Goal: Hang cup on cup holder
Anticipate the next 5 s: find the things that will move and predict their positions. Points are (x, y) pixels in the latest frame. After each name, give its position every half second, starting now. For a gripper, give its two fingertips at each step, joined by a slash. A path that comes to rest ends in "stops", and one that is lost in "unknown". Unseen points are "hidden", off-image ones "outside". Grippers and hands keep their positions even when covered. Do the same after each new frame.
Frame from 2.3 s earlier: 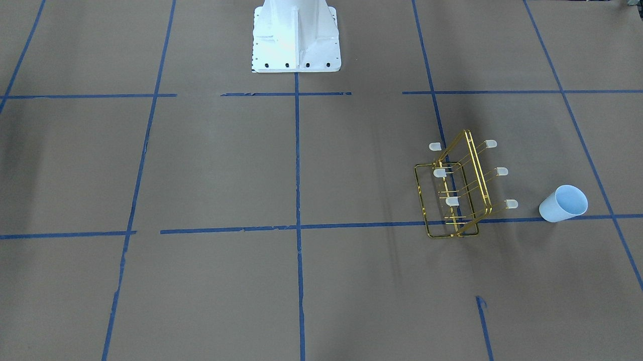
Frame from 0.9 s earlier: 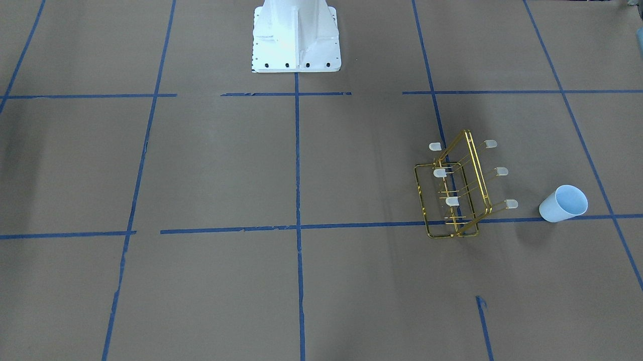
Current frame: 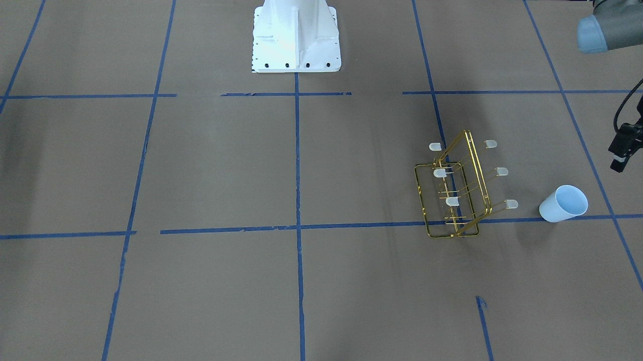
robot's left gripper: outside/(616, 171) (614, 166)/(585, 177) (602, 165)/(574, 178) (588, 165)/(563, 179) (581, 167)/(558, 182) (571, 168)/(550, 184) (570, 172)/(547, 188) (575, 178)/(552, 195) (573, 184)/(551, 202) (571, 189)/(549, 207) (570, 193)/(548, 211)

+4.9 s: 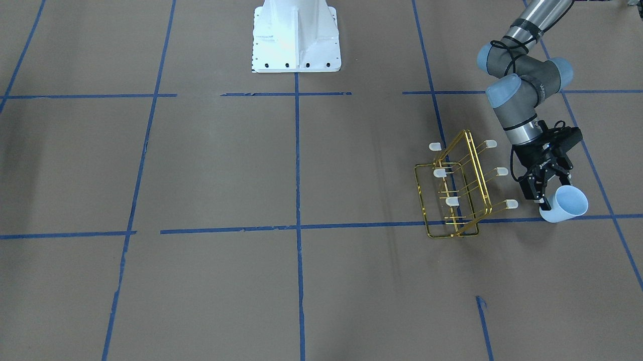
light blue cup: (564, 204) (564, 203) (565, 203) (566, 202) (568, 202) (570, 202) (572, 202) (575, 202) (600, 210) (626, 218) (641, 223)
robot's left gripper: (570, 193)/(548, 211) (570, 195)/(548, 214) (570, 196)/(547, 214) (567, 196)/(544, 213) (568, 195)/(545, 213) (572, 196)/(549, 214) (578, 197)/(555, 216) (581, 198)/(559, 217) (589, 205)/(572, 219) (626, 212)/(606, 227) outside

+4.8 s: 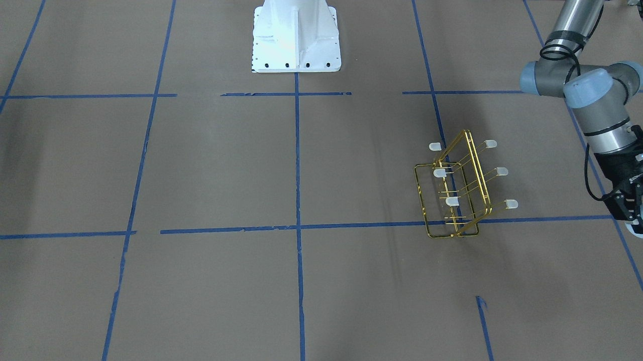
light blue cup: (641, 223) (641, 224) (641, 225) (641, 197) (641, 169) (640, 142) (620, 130) (591, 122) (561, 122) (536, 127) (514, 132)
robot's left gripper: outside/(639, 234) outside outside (642, 208)/outside (639, 180)/outside (628, 147)/outside (593, 131)/outside (570, 119)/(614, 118) (538, 119)/(576, 117) (512, 125)/(547, 124) (497, 132)/(531, 131)

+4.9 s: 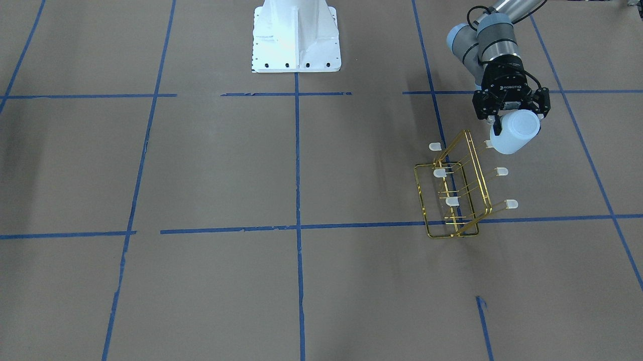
light blue cup: (514, 131) (509, 134) (503, 137) (502, 138) (502, 140) (498, 142) (485, 148) (481, 151) stops
robot's left gripper: (498, 131)/(532, 131) (492, 135)/(525, 134) (485, 137)/(519, 137) (486, 138)/(519, 138) (487, 140)/(520, 139) (485, 141)/(518, 141) (484, 141)/(518, 141) (480, 137)/(524, 136) (489, 122)/(536, 121) (510, 115)/(564, 110) (537, 124)/(593, 109)

